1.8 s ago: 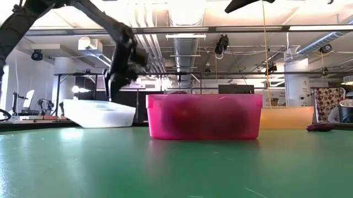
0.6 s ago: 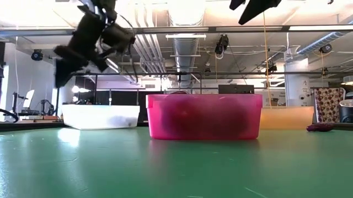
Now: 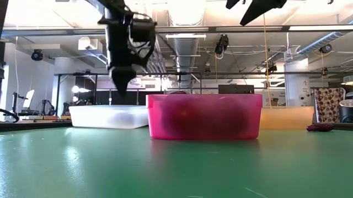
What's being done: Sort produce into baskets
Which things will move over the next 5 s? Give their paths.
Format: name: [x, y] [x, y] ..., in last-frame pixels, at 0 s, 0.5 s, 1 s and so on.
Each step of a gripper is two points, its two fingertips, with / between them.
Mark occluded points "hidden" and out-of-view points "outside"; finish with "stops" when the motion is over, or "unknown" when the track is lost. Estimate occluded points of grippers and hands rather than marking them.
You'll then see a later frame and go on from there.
white translucent basket: [111, 117] [111, 117] [106, 117] stops
dark eggplant: hidden hidden hidden hidden hidden hidden hidden hidden [46, 102] [101, 105] [108, 111]
robot's left gripper: [120, 92]/[123, 98] [96, 97]/[104, 102] [75, 110]/[84, 114] [77, 90]/[88, 90] [38, 78]/[42, 70] outside outside outside [79, 98]/[79, 98] [108, 104]/[109, 104] [113, 121]/[114, 121]
robot's right gripper: [227, 11]/[240, 26] [224, 15]/[239, 30] [225, 13]/[240, 29] [228, 16]/[241, 30] [221, 28]/[233, 36] [195, 20]/[206, 35] [190, 31]/[201, 45] [191, 27]/[202, 42] [216, 1]/[222, 25] [245, 28]/[257, 45] [244, 31]/[262, 49]

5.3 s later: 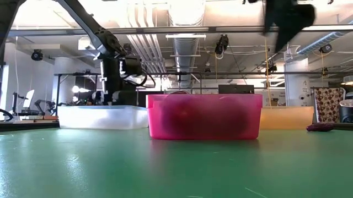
wrinkled purple eggplant: [320, 128] [320, 128] [320, 128] [317, 128] [296, 112] [238, 52] [237, 9] [229, 61] [221, 112] [210, 142] [206, 140]
robot's left gripper: [114, 120]/[117, 121] [114, 109]/[121, 108] [108, 85]/[112, 82] [106, 72]/[110, 69] [122, 58]/[124, 57] [114, 69]/[115, 66] [109, 57]/[109, 54] [64, 22]/[63, 13] outside outside [88, 6]/outside
robot's right gripper: [264, 37]/[275, 53] [315, 88]/[315, 83] [316, 126]/[323, 119] [328, 136]/[334, 133] [304, 116]/[305, 116] [239, 58]/[240, 58] [245, 14]/[246, 16] [256, 74]/[255, 79] [240, 171]/[242, 171] [201, 104]/[227, 117] outside

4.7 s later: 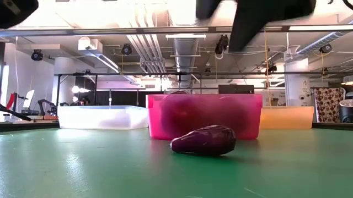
wrinkled purple eggplant: [204, 141] [207, 140] [206, 140] [206, 141] [178, 117] [131, 74] [108, 95] hidden hidden hidden hidden
robot's left gripper: outside [115, 3]/outside [160, 63]/[154, 50] [212, 139]/[220, 144] [198, 147]/[198, 148] [123, 61]/[123, 61] [111, 99]/[111, 99] [99, 124]/[100, 124] [104, 116]/[109, 117] [114, 97]/[119, 91] [122, 29]/[118, 15]
robot's right gripper: [207, 24]/[234, 52] outside outside outside outside outside outside outside outside outside outside

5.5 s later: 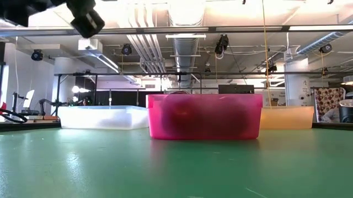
plump glossy eggplant: hidden hidden hidden hidden hidden [328, 91] [151, 138] [141, 142] stops
robot's left gripper: outside outside outside outside outside outside outside outside [14, 90]/outside [108, 94]/[56, 76] [152, 138]/[124, 144]
robot's right gripper: outside outside outside outside outside outside [152, 158]/[164, 155] [140, 156]/[165, 152] outside/[230, 51] outside outside

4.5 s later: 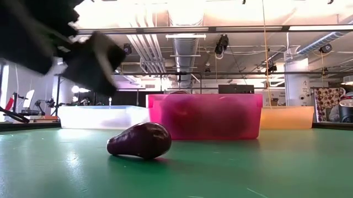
plump glossy eggplant: [141, 141] [141, 141] [144, 141] [95, 44] [113, 67] [107, 101] hidden hidden hidden hidden hidden
robot's left gripper: [108, 94]/[56, 76] [152, 138]/[124, 144] [152, 157]/[145, 159] [99, 58]/[95, 54] [116, 71]/[117, 70] [108, 103]/[110, 102] [107, 122]/[111, 122] [101, 116]/[106, 116] [118, 79]/[121, 76] [125, 59]/[127, 55] [127, 61]/[129, 58]
robot's right gripper: outside outside outside outside outside/[201, 17] [173, 13]/[184, 19] [197, 16]/[203, 20] [198, 14]/[207, 19] [223, 34]/[234, 39] [335, 59]/[345, 56] outside

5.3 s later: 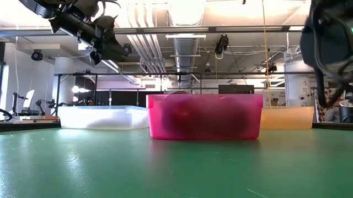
small purple eggplant: hidden hidden hidden hidden [311, 95] [175, 122] [140, 125] [117, 129] [113, 135] stops
robot's left gripper: [126, 59]/[128, 55] [124, 55]/[125, 50] [124, 53]/[125, 49] [111, 55]/[111, 49] [72, 34]/[65, 22] [12, 21]/outside outside [41, 53]/[11, 20] [61, 84]/[25, 68] [110, 127]/[83, 128] [110, 150]/[101, 152]
robot's right gripper: outside outside outside outside [319, 107]/[315, 108] [171, 140]/[173, 138] [114, 136]/[120, 135] [104, 132]/[129, 130] outside/[165, 15] outside/[194, 2] outside/[204, 18]

